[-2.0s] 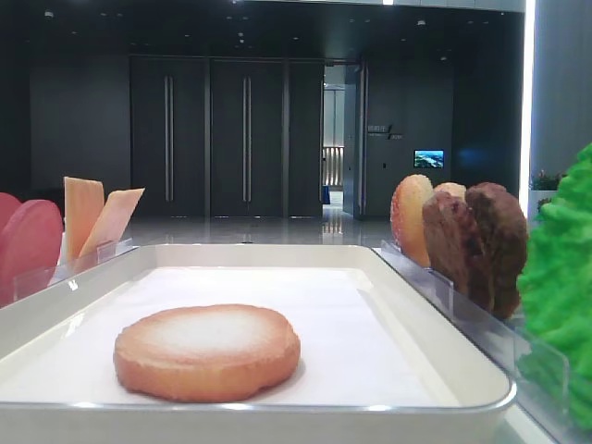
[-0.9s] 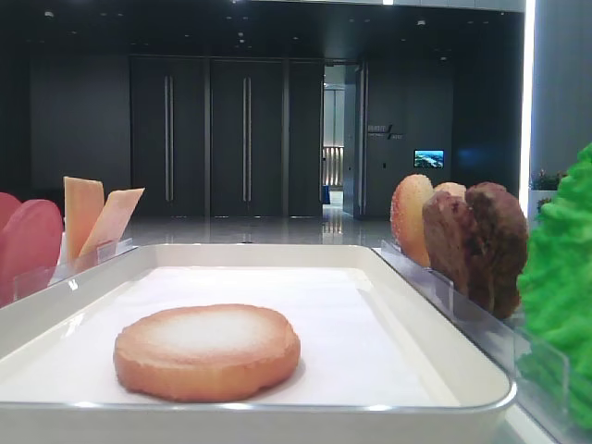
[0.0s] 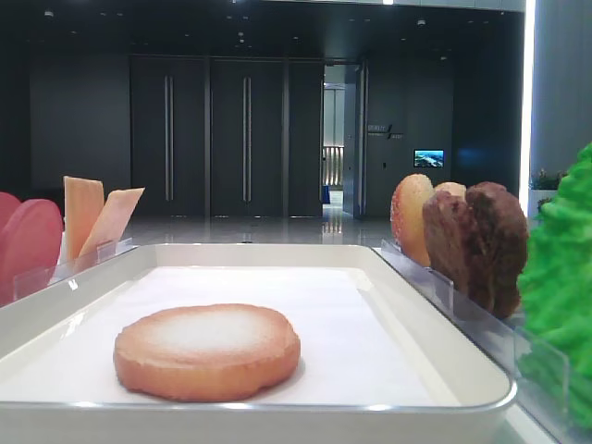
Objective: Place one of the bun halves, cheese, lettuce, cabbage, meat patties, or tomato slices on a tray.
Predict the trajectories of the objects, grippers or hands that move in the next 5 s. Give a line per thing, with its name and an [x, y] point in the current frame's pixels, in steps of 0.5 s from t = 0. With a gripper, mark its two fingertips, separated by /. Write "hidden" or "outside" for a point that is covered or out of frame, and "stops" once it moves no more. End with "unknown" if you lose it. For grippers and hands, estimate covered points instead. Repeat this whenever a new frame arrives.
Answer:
green lettuce leaf: [590, 259] [590, 259] [590, 259] [590, 259] [590, 259] [590, 258] [590, 258] [590, 252] [587, 244] [566, 166] [363, 25]
robot's right gripper: outside outside outside outside outside [590, 137]/outside outside outside outside outside outside

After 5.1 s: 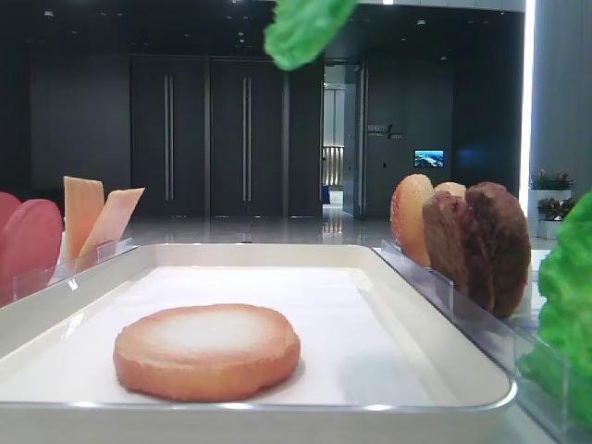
green lettuce leaf: [324, 0] [205, 47] [138, 94] [100, 133] [90, 194] [110, 229] [132, 244] [151, 258] [172, 277] [190, 293] [211, 305]
toasted bun half: [207, 352] [207, 352] [207, 352] [207, 352] [207, 352] [207, 352] [207, 352] [207, 352] [207, 352] [212, 351] [223, 351]
robot's right gripper: outside outside [166, 12]/[168, 16] [136, 45]/[139, 48] [132, 98]/[135, 101] [136, 153]/[138, 155] [162, 167]/[164, 170] [179, 187]/[180, 189] [206, 212]/[208, 214] [237, 239]/[238, 240] [266, 261]/[272, 264]

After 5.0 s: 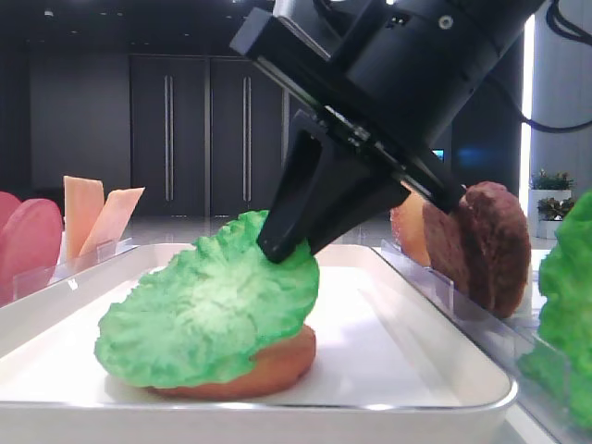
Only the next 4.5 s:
green lettuce leaf: [211, 305] [213, 331] stops
robot's right gripper: [266, 261]/[272, 264] [232, 237]/[310, 270] [309, 46]/[371, 93] [556, 49]/outside outside outside outside outside outside outside

